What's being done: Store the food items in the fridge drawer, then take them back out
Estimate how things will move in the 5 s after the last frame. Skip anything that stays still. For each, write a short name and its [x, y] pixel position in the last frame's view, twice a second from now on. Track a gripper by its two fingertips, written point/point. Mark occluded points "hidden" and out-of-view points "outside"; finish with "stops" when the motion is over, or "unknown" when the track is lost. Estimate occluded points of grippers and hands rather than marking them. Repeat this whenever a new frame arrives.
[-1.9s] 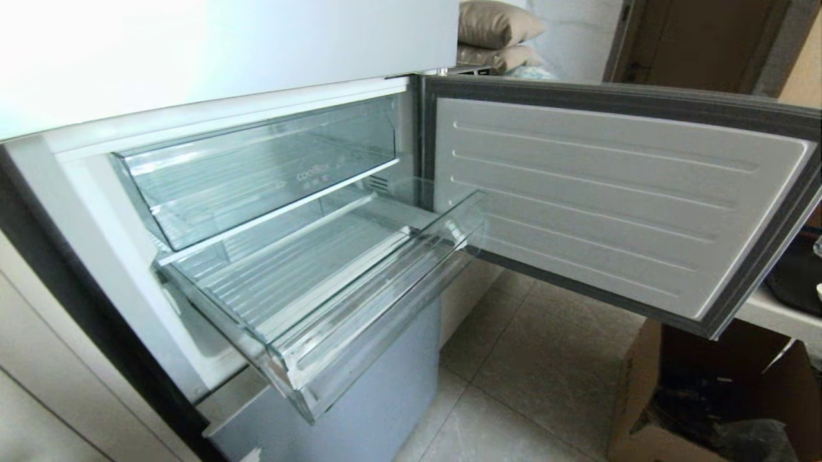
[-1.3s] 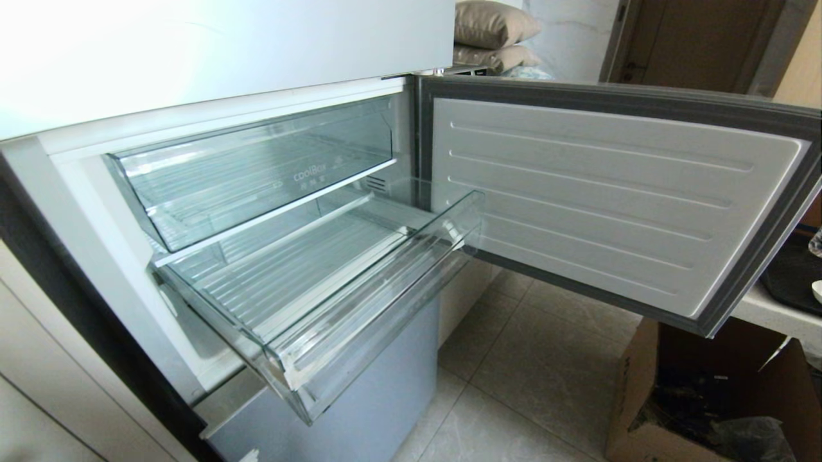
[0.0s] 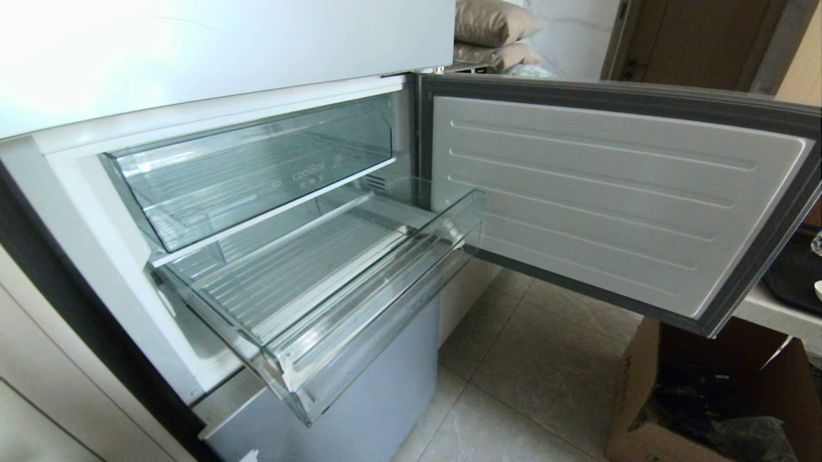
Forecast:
clear plastic fridge drawer: [326, 280] [326, 280] [326, 280] [326, 280] [326, 280] [326, 280] [326, 280] [326, 280] [349, 280] [434, 283] [519, 285]
silver fridge door: [616, 194] [616, 194] [616, 194] [616, 194] [616, 194] [616, 194] [616, 194] [616, 194] [630, 197] [680, 207] [730, 218]

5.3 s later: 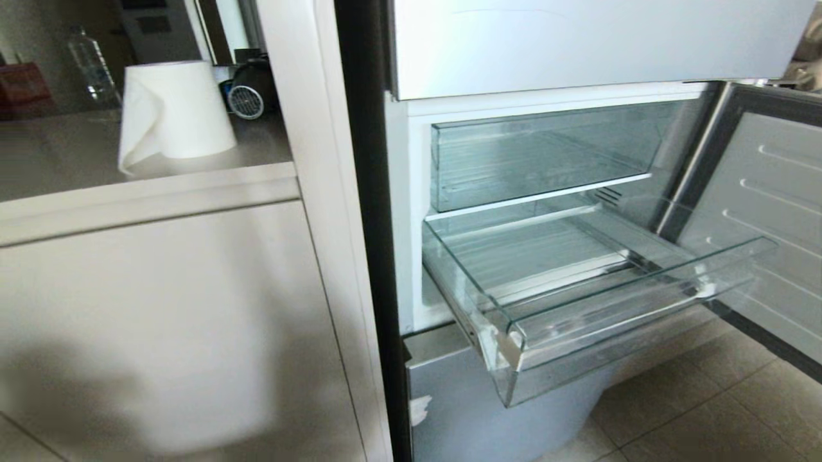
clear plastic fridge drawer: [575, 286] [604, 291] [604, 291] [597, 284] [570, 253] [557, 237] [557, 237] [557, 237] [557, 237] [524, 233] [448, 232]
silver fridge door: [763, 225] [778, 225] [778, 225] [778, 225] [778, 225] [778, 225] [778, 225] [778, 225] [778, 225] [755, 220] [713, 214]
robot's right gripper: outside outside [707, 412]/[708, 412] [638, 349]/[639, 348] [576, 279]/[577, 279] [557, 274]/[558, 274] [577, 290]/[578, 290] [727, 355]/[728, 354] outside outside outside

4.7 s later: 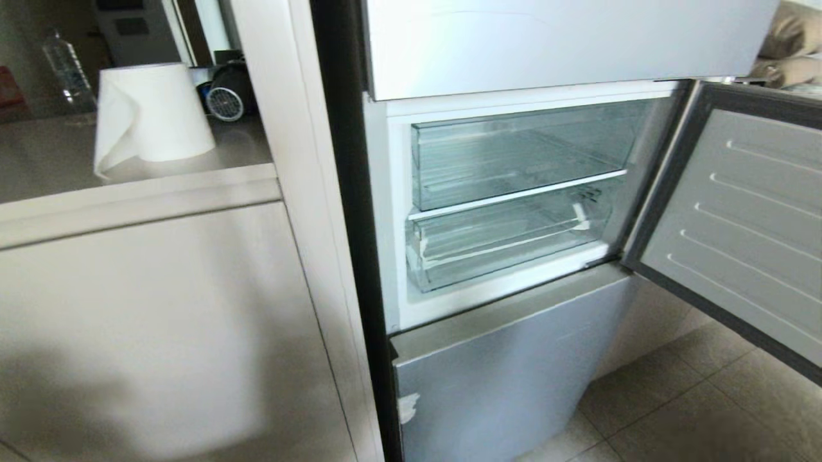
clear plastic fridge drawer: [509, 231] [417, 232] [363, 232] stops
silver fridge door: [744, 218] [698, 213] [671, 209] [673, 209] [674, 209] [674, 209] [674, 209] [674, 209] [675, 213] [676, 223] [675, 236]

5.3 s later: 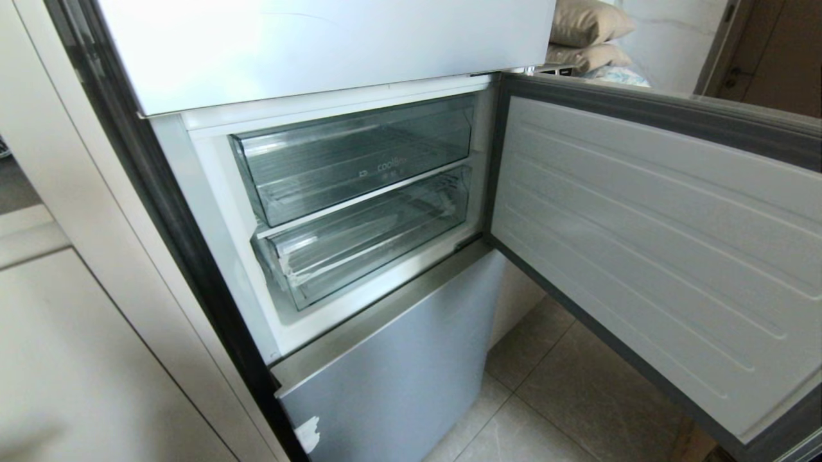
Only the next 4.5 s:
silver fridge door: [674, 244] [672, 246] [665, 261] [619, 275] [477, 250] [361, 228] [347, 219] stops
robot's right gripper: outside outside [759, 200]/[759, 201] [662, 214]/[662, 215] [541, 213]/[541, 214] [403, 206]/[403, 206] [398, 215]/[399, 215] [640, 282]/[641, 281] outside outside

